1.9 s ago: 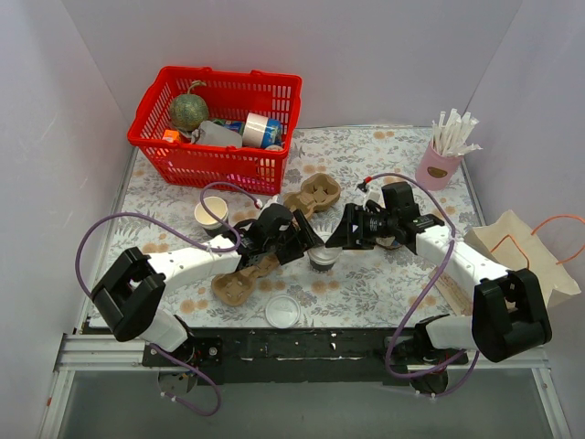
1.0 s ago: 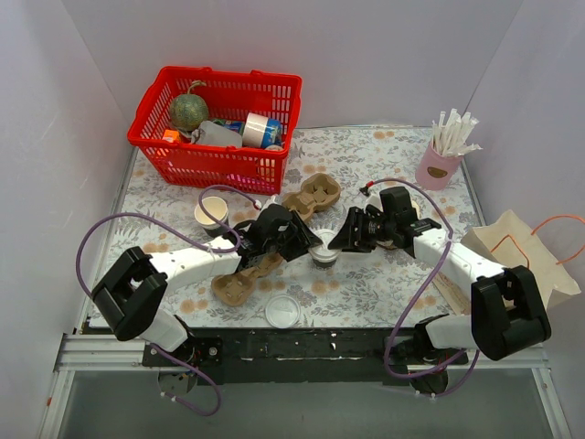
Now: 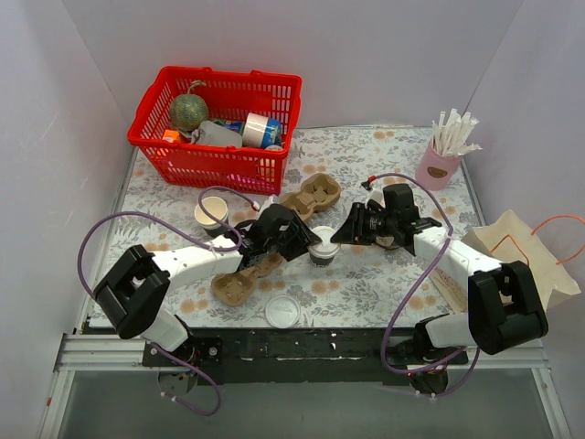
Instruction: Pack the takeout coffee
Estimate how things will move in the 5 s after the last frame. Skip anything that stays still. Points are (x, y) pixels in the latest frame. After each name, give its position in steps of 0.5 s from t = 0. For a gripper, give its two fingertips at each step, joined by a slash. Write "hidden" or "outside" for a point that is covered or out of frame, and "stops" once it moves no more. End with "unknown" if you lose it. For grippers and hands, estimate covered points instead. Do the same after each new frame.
paper bag with orange handles: (503, 267) (503, 267) (503, 269) (503, 271) (503, 272) (503, 273) (503, 273) (499, 274) (492, 209) (398, 136) (387, 167)
robot's left gripper: (308, 250)/(319, 242) (307, 251)/(325, 240) (303, 249)/(330, 236) (297, 225)/(324, 214) (292, 230)/(320, 221) (291, 237)/(320, 229) (291, 242)/(320, 234) (287, 243)/(318, 236) (281, 238)/(311, 229) (275, 239)/(304, 230) (270, 238)/(300, 229)
robot's right gripper: (332, 240)/(337, 241) (331, 237)/(342, 238) (331, 214)/(354, 213) (370, 186)/(402, 187) (437, 167)/(476, 177) (491, 178)/(530, 195) (493, 196)/(526, 215) (485, 219)/(487, 219) (486, 162)/(486, 162) (399, 99)/(399, 99) (379, 138)/(379, 138)

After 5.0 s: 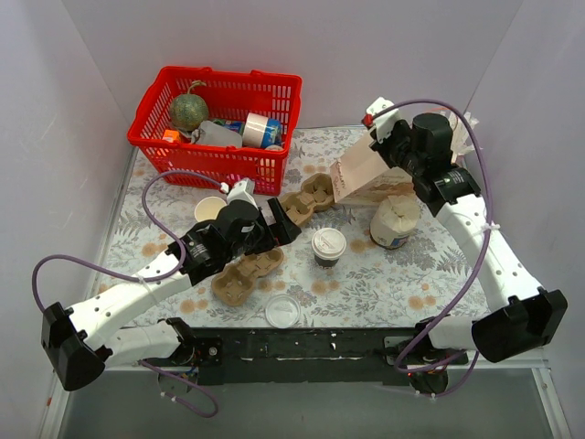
paper bag with orange handles: (388, 166) (375, 179) (365, 190) (363, 193) (366, 192) stops
brown cardboard cup carrier: (247, 273) (247, 273) (247, 273) (247, 273) (247, 273) (247, 273) (247, 273) (246, 273) (244, 270) (241, 260) (305, 210)
robot's left gripper: (270, 238)/(299, 229) (270, 239)/(300, 230) (271, 241)/(301, 231) (259, 245)/(290, 234) (223, 277)/(251, 256) (199, 285)/(227, 262) (188, 288)/(216, 264) (187, 287)/(214, 263) (187, 284)/(214, 260) (191, 274)/(215, 249) (226, 231)/(247, 212)
robot's right gripper: (379, 137)/(379, 137) (377, 165)/(377, 165) (367, 194)/(367, 194) (362, 209)/(370, 189) (350, 188)/(370, 161) (273, 255)/(283, 231) (250, 276)/(263, 258) (240, 278)/(254, 260) (242, 277)/(251, 265) (240, 257)/(247, 245) (306, 135)/(319, 120)

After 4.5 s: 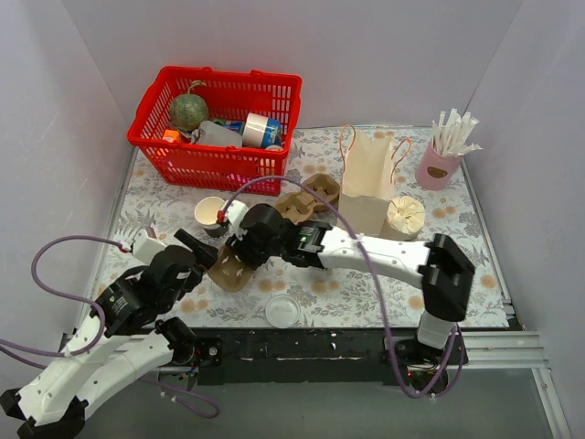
paper bag with orange handles: (367, 190) (367, 190) (367, 190) (356, 188) (359, 188) (362, 192) (375, 173) (380, 183) (387, 191) (382, 187) (379, 186)
brown cardboard cup carrier: (240, 260) (308, 207) (376, 154) (363, 178) (358, 187) (362, 187) (370, 182) (377, 189) (387, 193) stops
robot's left gripper: (192, 274)/(215, 248) (227, 231)/(249, 212) (297, 189)/(323, 180) (319, 177)/(345, 169) (323, 168)/(351, 161) (344, 167)/(346, 167) (362, 150)/(364, 150) (364, 168)/(365, 169) (381, 173)/(382, 174) (378, 167)/(380, 168) (375, 180)/(376, 180)
robot's right gripper: (240, 256)/(247, 244) (308, 133)/(321, 118) (383, 114)/(397, 96) (381, 118)/(399, 97) (369, 120)/(395, 103) (362, 141)/(385, 131) (370, 164)/(393, 158) (378, 194)/(402, 191) (370, 194)/(390, 197) (380, 196)/(403, 200) (378, 197)/(396, 205)

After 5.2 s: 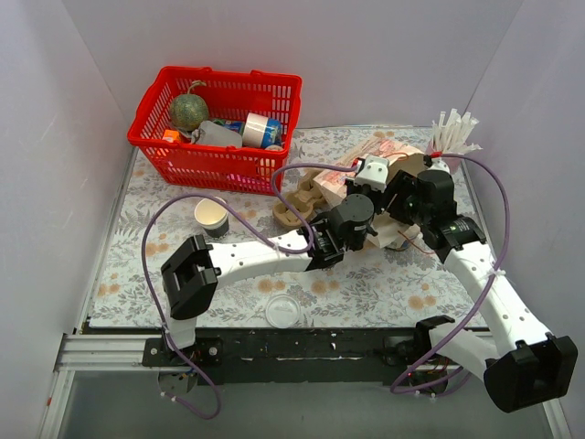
paper bag with orange handles: (378, 185) (379, 186) (378, 188) (378, 189) (376, 192) (376, 193) (374, 194) (371, 196) stops
brown cardboard cup carrier: (384, 190) (383, 191) (381, 191) (379, 192) (378, 193) (379, 193) (377, 196) stops
robot's left gripper: (373, 174)/(374, 174) (370, 176)/(372, 176) (370, 178)/(372, 179) (365, 181)/(367, 181) (362, 183)/(364, 183) (358, 180)/(360, 180) (359, 181)/(361, 181) (359, 184)/(361, 184) stops
robot's right gripper: (374, 197)/(391, 205) (373, 200)/(386, 208) (370, 211)/(372, 212) (385, 207)/(385, 207) (379, 210)/(379, 210) (397, 205)/(397, 205) (395, 209)/(395, 209) (378, 213)/(381, 216) (380, 205)/(390, 209) (372, 199)/(380, 203) (372, 208)/(378, 212)

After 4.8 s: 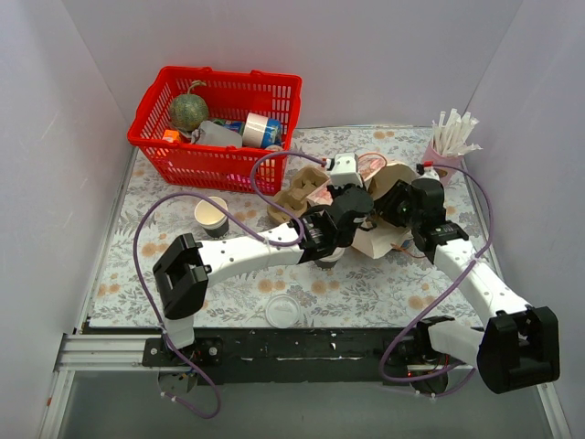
paper bag with orange handles: (369, 199) (373, 193) (376, 187) (377, 183) (377, 187) (377, 191) (377, 196) stops
brown cardboard cup carrier: (372, 201) (378, 196) (384, 190) (388, 185) (388, 185) (389, 185) (389, 187) (383, 189) (380, 186) (378, 193) (375, 198)
robot's left gripper: (362, 187)/(364, 187) (362, 186)/(364, 186) (367, 176)/(369, 176) (352, 166)/(354, 166) (353, 171)/(355, 170) (349, 178)/(351, 177) (349, 179)/(350, 178) (351, 177)/(352, 176) (353, 179)/(355, 178) (352, 182)/(353, 181) (348, 179)/(349, 178)
robot's right gripper: (372, 203)/(378, 206) (372, 215)/(373, 216) (391, 203)/(391, 203) (406, 189)/(406, 189) (402, 189)/(402, 189) (409, 186)/(409, 186) (404, 196)/(404, 196) (397, 198)/(397, 198) (391, 192)/(391, 192) (373, 197)/(395, 209) (382, 186)/(414, 188)

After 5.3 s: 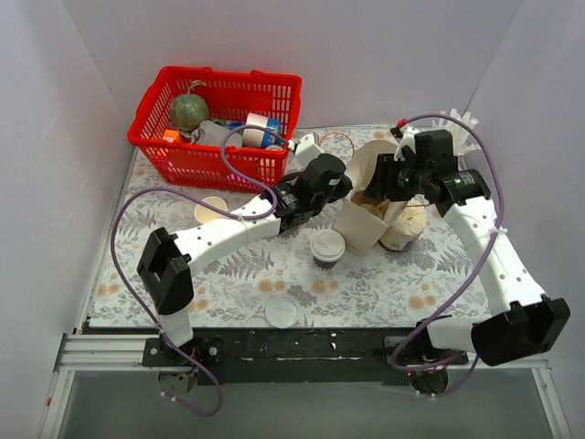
paper bag with orange handles: (373, 198) (372, 195) (372, 192) (375, 191) (375, 192) (376, 187) (380, 176) (388, 164) (387, 169) (376, 177) (377, 177)
brown cardboard cup carrier: (373, 203) (372, 204) (371, 204) (371, 203) (370, 204) (371, 201) (374, 191) (379, 180) (379, 183) (372, 190) (373, 192)
robot's left gripper: (347, 180)/(348, 179) (348, 179)/(350, 179) (354, 169)/(355, 169) (358, 171)/(359, 171) (359, 169)/(361, 168) (357, 173)/(359, 173) (361, 165)/(362, 165) (365, 158)/(367, 158) (363, 161)/(364, 161) (350, 170)/(352, 170) (353, 171)/(355, 171)
robot's right gripper: (365, 192)/(378, 192) (368, 197)/(376, 196) (362, 212)/(365, 212) (365, 219)/(367, 219) (355, 218)/(355, 218) (364, 236)/(364, 236) (364, 213)/(365, 213) (366, 207)/(372, 207) (369, 209)/(369, 209) stops

